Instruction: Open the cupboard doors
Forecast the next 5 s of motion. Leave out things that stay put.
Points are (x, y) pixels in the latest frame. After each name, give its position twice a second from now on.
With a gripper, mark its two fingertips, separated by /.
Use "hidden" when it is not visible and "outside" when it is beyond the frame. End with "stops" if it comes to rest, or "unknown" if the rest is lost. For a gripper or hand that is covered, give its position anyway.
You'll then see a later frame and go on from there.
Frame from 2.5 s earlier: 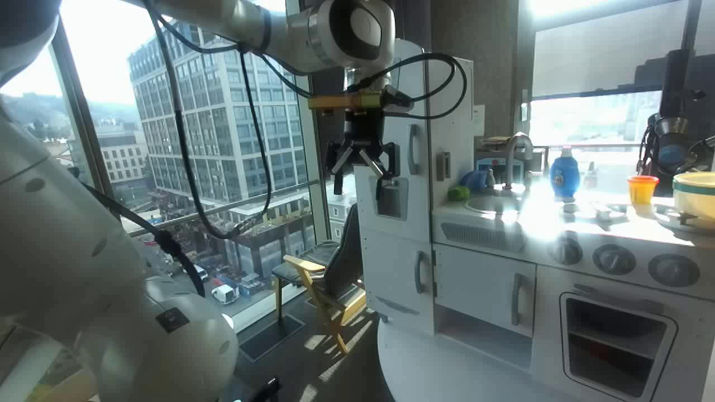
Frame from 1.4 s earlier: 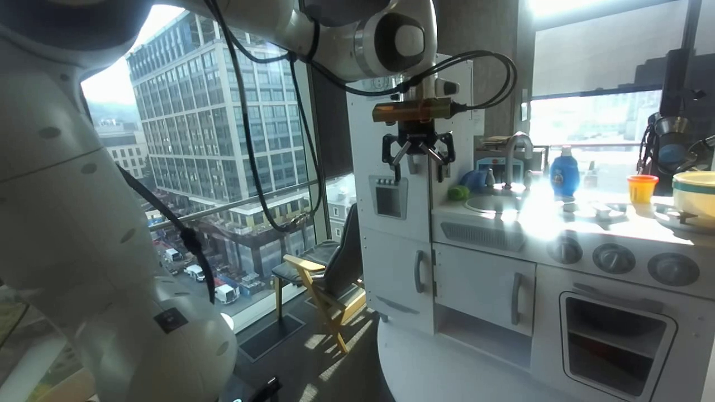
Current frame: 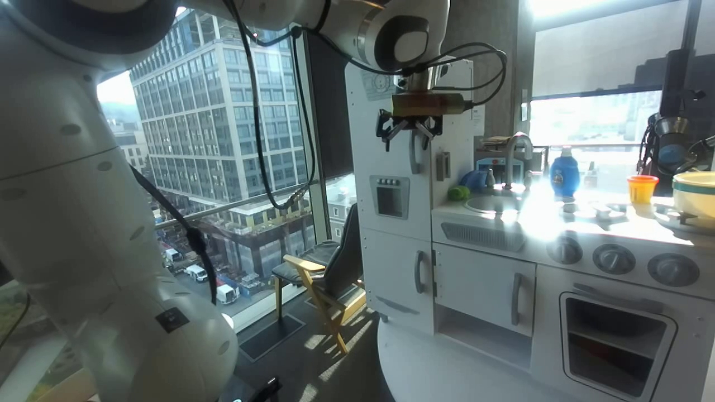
tall white arched door with dispenser: (390, 141) (386, 141) (379, 142) (367, 143) (355, 145) (352, 146) (339, 149) (329, 149) (319, 149) stops
gripper: (424, 150)/(389, 152) (410, 157)/(376, 157) (403, 164)/(367, 163) (425, 152)/(384, 154) (446, 135)/(409, 139) (419, 152)/(381, 150) (389, 145)/(353, 136) (353, 151)/(318, 140) (326, 164)/(294, 157) (330, 171)/(298, 166) (352, 184)/(321, 180)

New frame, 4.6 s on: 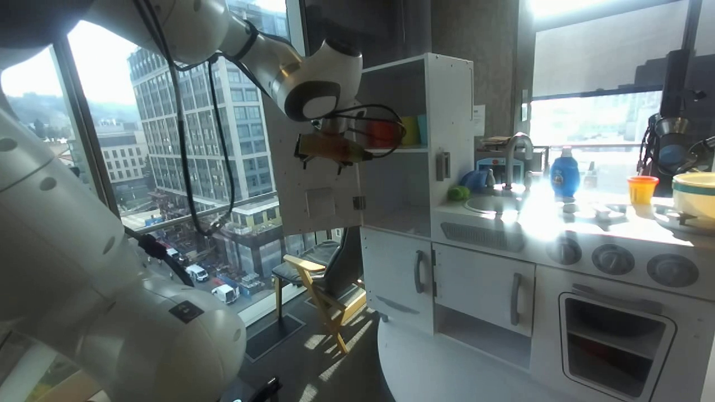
gripper: (337, 174)/(306, 169) (351, 184)/(320, 180) (364, 194)/(331, 190) (369, 232)/(333, 228) (389, 244)/(354, 240) (395, 263)/(362, 261) (398, 264)/(367, 264) (417, 262)/(387, 263) (421, 269)/(391, 270) (411, 277)/(380, 276) (430, 281)/(396, 279)

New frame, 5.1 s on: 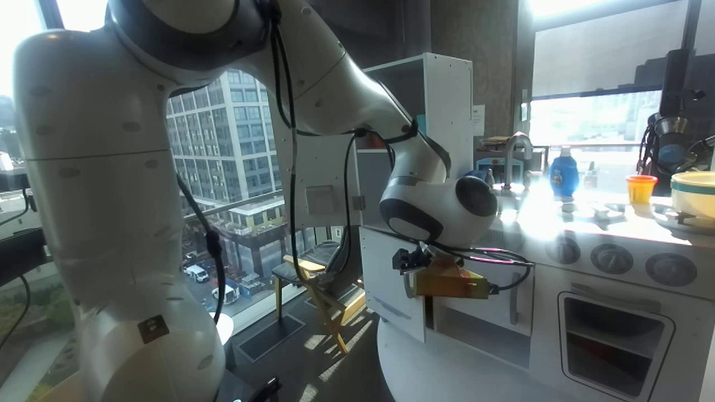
gripper: (436, 276)/(401, 274) (467, 240)/(431, 237) (486, 256)/(448, 251) (466, 295)/(431, 283) (465, 283)/(434, 270) (469, 261)/(439, 249) (437, 235)/(412, 225) (431, 235)/(408, 225) (438, 245)/(417, 234) (438, 255)/(417, 243) (433, 268)/(413, 256)

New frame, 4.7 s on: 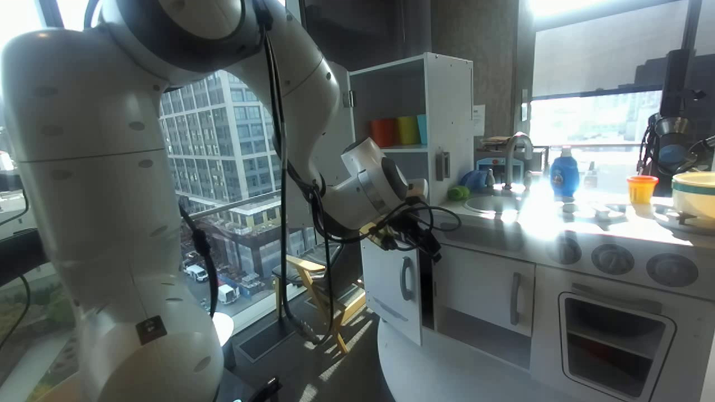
white door with grey vent: (391, 285) (378, 288) (363, 291) (341, 287) (337, 280) (334, 272) (331, 266) stops
gripper: (437, 259)/(417, 247) (429, 269)/(408, 258) (395, 280)/(370, 270) (362, 266)/(335, 259) (370, 258)/(340, 250) (426, 265)/(391, 256) (469, 272)/(428, 261) (489, 275)/(447, 263) (506, 285)/(463, 274) (513, 301)/(470, 293) (527, 298)/(486, 293)

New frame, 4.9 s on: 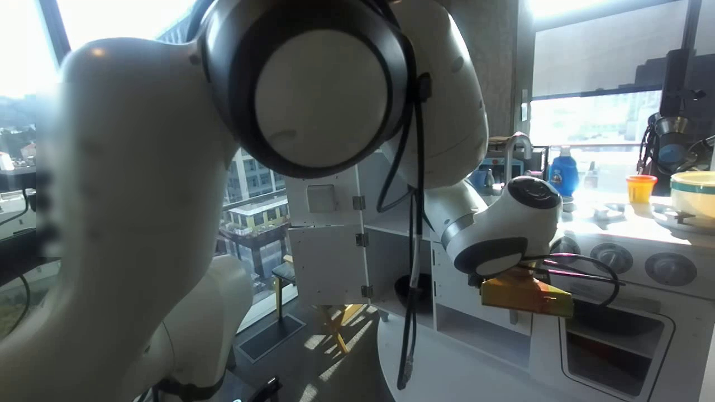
short white cupboard door: (484, 289) (482, 291) (480, 292) (476, 295) (471, 298) (471, 298) (471, 298) (471, 298) (471, 298) (471, 298) (459, 298)
gripper: (524, 298)/(482, 293) (526, 304)/(485, 297) (514, 295)/(474, 289) (503, 306)/(462, 296) (491, 313)/(448, 300) (510, 287)/(463, 284) (523, 269)/(476, 276) (504, 273)/(462, 284) (507, 272)/(467, 282) (515, 281)/(476, 290) (503, 291)/(464, 300)

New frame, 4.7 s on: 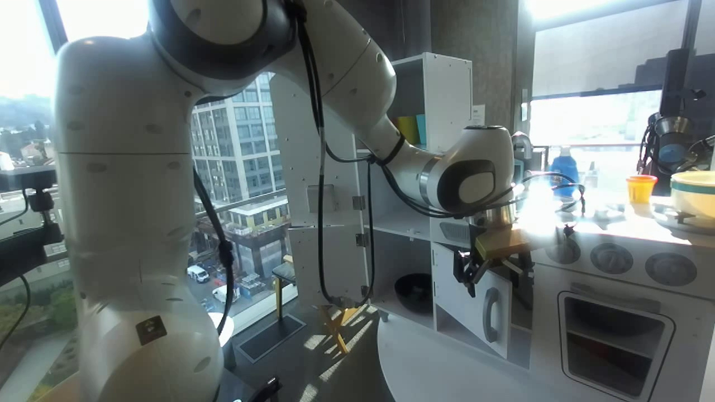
short white cupboard door: (471, 298) (448, 298) (425, 298) (405, 294) (392, 281) stops
gripper: (513, 287)/(474, 296) (484, 297)/(446, 305) (437, 303)/(399, 310) (397, 302)/(361, 311) (424, 274)/(386, 283) (473, 243)/(432, 242) (516, 272)/(469, 258) (562, 290)/(514, 265) (601, 328)/(559, 293) (619, 321)/(593, 282) (620, 325)/(603, 286)

